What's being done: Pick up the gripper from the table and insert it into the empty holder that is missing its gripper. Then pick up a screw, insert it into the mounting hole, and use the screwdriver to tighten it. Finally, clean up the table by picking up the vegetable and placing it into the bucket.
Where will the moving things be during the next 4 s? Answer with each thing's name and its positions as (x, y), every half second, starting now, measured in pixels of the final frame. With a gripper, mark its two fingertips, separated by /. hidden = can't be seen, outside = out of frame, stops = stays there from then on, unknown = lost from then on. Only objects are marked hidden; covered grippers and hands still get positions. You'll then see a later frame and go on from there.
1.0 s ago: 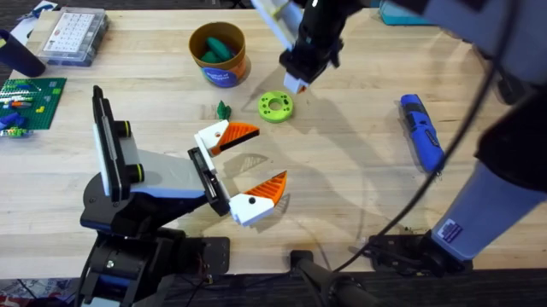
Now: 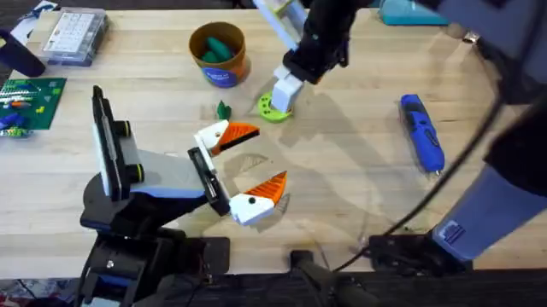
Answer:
robot's right gripper: (287, 109)/(314, 83) (299, 104)/(330, 80) (272, 100)/(300, 77) (274, 105)/(288, 92) (275, 105)/(287, 94) (279, 107)/(286, 101) (283, 105)/(283, 105) (290, 108)/(290, 108) (288, 80)/(288, 80)

